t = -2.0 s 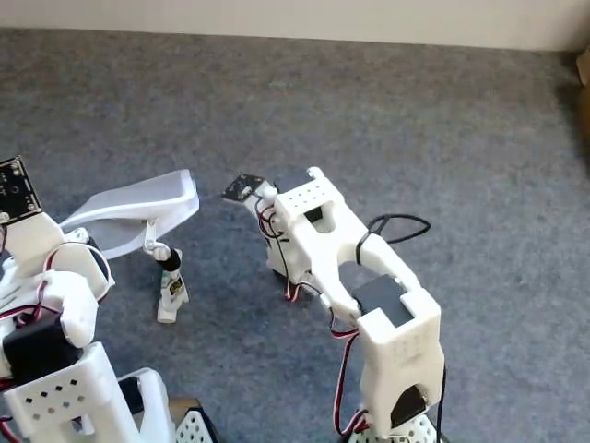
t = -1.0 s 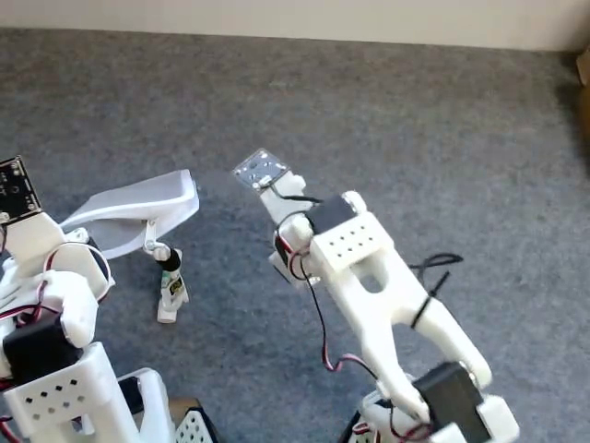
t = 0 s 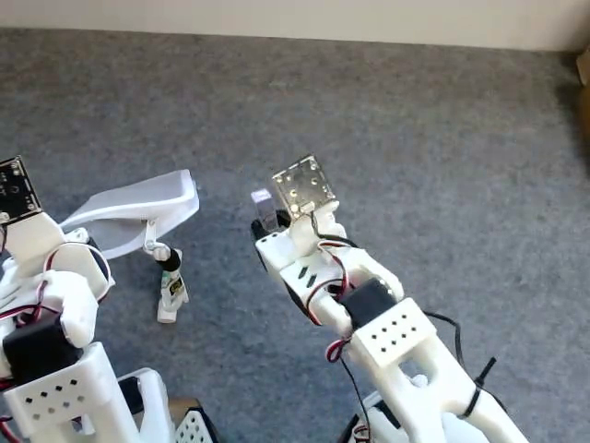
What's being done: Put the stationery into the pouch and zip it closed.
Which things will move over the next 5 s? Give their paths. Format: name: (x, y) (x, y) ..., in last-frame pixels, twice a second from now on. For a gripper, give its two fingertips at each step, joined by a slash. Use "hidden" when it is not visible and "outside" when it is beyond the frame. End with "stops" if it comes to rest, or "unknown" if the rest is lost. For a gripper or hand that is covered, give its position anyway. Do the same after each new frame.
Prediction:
pale lilac eraser: (265, 210) (266, 201) (270, 193) (242, 204) (215, 216) (187, 227) (154, 222) (141, 228) (142, 226) (137, 223) hidden
left gripper: (74, 231)/(81, 234) (77, 230)/(84, 234) (77, 230)/(84, 234) (80, 229)/(87, 233) (83, 229)/(90, 232) (86, 228)/(93, 232) stops
right gripper: (254, 221)/(279, 210) (254, 210)/(278, 200) (255, 198)/(281, 191) (225, 209)/(252, 199) (195, 221)/(223, 207) (165, 232)/(195, 215) (133, 225)/(161, 209) (121, 230)/(148, 213) (122, 229)/(147, 209) (118, 227)/(144, 196) (138, 224)/(168, 189)

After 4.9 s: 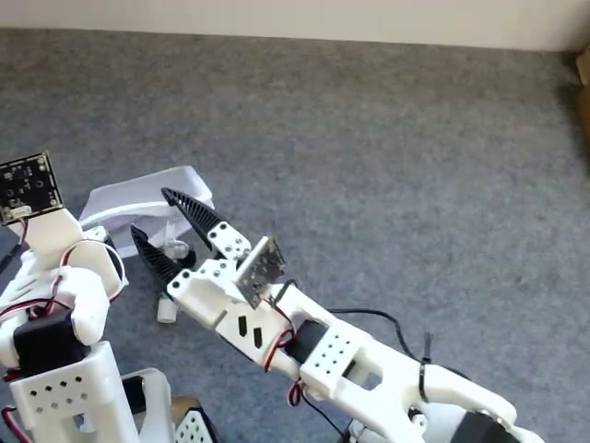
translucent white zipper pouch: (145, 209) (141, 210) (107, 217) (80, 224) (75, 226) (75, 226) (75, 226) (83, 225) (123, 218) (164, 211) (203, 213)
green and white glue stick: (170, 286) (170, 286) (170, 286) (170, 286) (170, 286) (168, 286) (190, 292) (218, 291) (242, 262) (265, 233) (293, 234)
left gripper: (88, 227)/(96, 231) (82, 228)/(89, 232) (53, 244)/(59, 249) (31, 256)/(37, 261) (27, 258)/(33, 263) (27, 258)/(33, 263) (27, 258)/(33, 263) (34, 255)/(40, 259) (67, 236)/(74, 240) (101, 218)/(109, 221) (140, 212)/(147, 216)
right gripper: (132, 225)/(162, 189) (160, 221)/(193, 187) (190, 225)/(224, 196) (200, 236)/(234, 213) (171, 263)/(207, 243) (154, 277)/(191, 262) (175, 280)/(205, 269) (202, 274)/(225, 266) (227, 246)/(251, 238) (253, 218)/(277, 209) (279, 201)/(311, 184)

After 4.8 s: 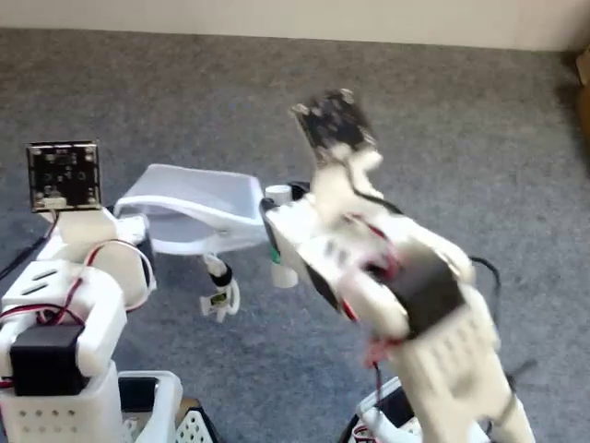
translucent white zipper pouch: (192, 209) (219, 219) (229, 219) (229, 214) (230, 212) (231, 213) (233, 214) (235, 220) stops
green and white glue stick: (282, 236) (310, 232) (277, 198) (235, 185) (228, 202) (220, 210) (214, 217) stops
left gripper: (127, 212)/(135, 216) (159, 212)/(166, 216) (174, 207)/(180, 212) stops
right gripper: (264, 200)/(294, 185) (303, 202)/(336, 182) (273, 173)/(306, 153) (224, 170)/(251, 150) (211, 192)/(233, 170) (225, 219)/(253, 191) (242, 248)/(273, 217) (254, 278)/(281, 247) (248, 303)/(273, 269) (230, 291)/(255, 266) (225, 275)/(249, 262)

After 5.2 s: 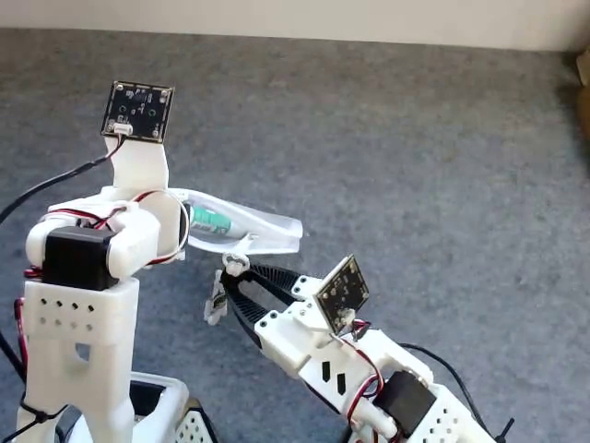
translucent white zipper pouch: (237, 224) (237, 224) (237, 224) (251, 234) (262, 233) (283, 240) (321, 263) (358, 274) (381, 284) (387, 291) (388, 290)
green and white glue stick: (212, 221) (212, 221) (212, 221) (231, 231) (246, 224) (270, 228) (320, 271) (349, 291) (359, 291) stops
left gripper: (173, 209)/(180, 213) (173, 209)/(180, 213) (173, 209)/(180, 213) (195, 209)/(200, 214) (225, 204)/(231, 211) (270, 213)/(277, 221) (332, 251)/(340, 260) (332, 233)/(374, 273) (310, 226)/(362, 290) (304, 248)/(335, 323) (307, 261)/(322, 345)
right gripper: (223, 273)/(244, 266) (227, 273)/(250, 260) (231, 271)/(254, 261) (265, 301)/(287, 287) (282, 329)/(303, 313) (289, 349)/(310, 331) (305, 361)/(326, 340) (323, 359)/(346, 339) (344, 348)/(371, 333) (352, 343)/(381, 330) (353, 343)/(381, 330)

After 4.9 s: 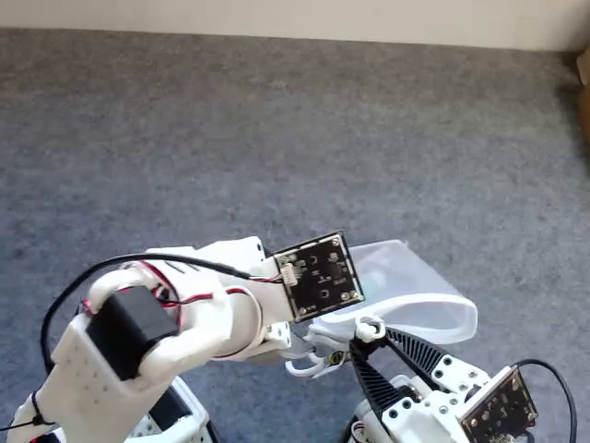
translucent white zipper pouch: (387, 291) (393, 288) (400, 281) (400, 276) (396, 276) (392, 278) (395, 274) (396, 274) stops
green and white glue stick: (362, 290) hidden hidden hidden hidden (372, 275) (368, 271) (369, 271) stops
left gripper: (300, 263)/(315, 349) (335, 259)/(348, 336) (360, 271)/(372, 338) (367, 279)/(377, 337) (333, 284)/(352, 348) (288, 288)/(320, 362) (305, 281)/(322, 347) (327, 275)/(343, 328) (330, 265)/(352, 314) (332, 257)/(359, 303) (334, 258)/(363, 304)
right gripper: (352, 343)/(381, 330) (354, 340)/(384, 327) (355, 338)/(387, 327) (355, 339)/(387, 328) (355, 325)/(386, 317) (356, 307)/(385, 303) (360, 305)/(392, 299) (361, 304)/(393, 300) (362, 308)/(393, 305) (364, 310)/(395, 309) (371, 306)/(401, 305)

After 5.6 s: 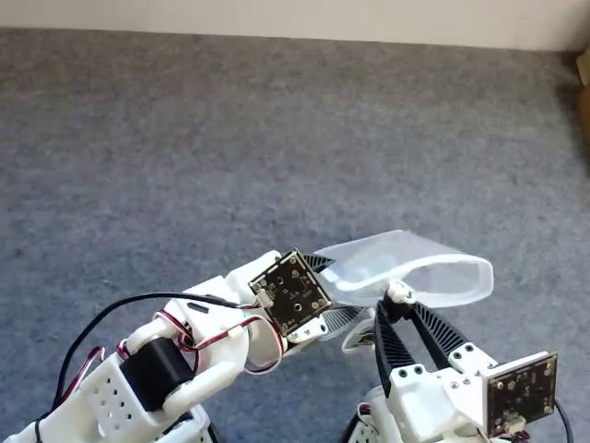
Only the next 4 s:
translucent white zipper pouch: (403, 270) (402, 270) (397, 267) (389, 260) (381, 261) (369, 258) (361, 241) (360, 236) (358, 232)
green and white glue stick: (373, 270) (372, 271) (369, 267) (365, 262) (359, 264) (350, 266) hidden hidden hidden
left gripper: (336, 260)/(367, 305) (346, 261)/(372, 307) (358, 271)/(373, 303) (356, 277)/(362, 290) (344, 279)/(349, 291) (325, 273)/(331, 284) (313, 259)/(320, 270) (310, 255)/(318, 265) (308, 252)/(316, 261)
right gripper: (380, 301)/(408, 302) (378, 302)/(407, 302) (380, 301)/(409, 301) (395, 287)/(420, 286) (417, 267)/(435, 266) (438, 265)/(453, 265) (410, 280)/(448, 278) (374, 270)/(409, 267) (339, 260)/(370, 256)

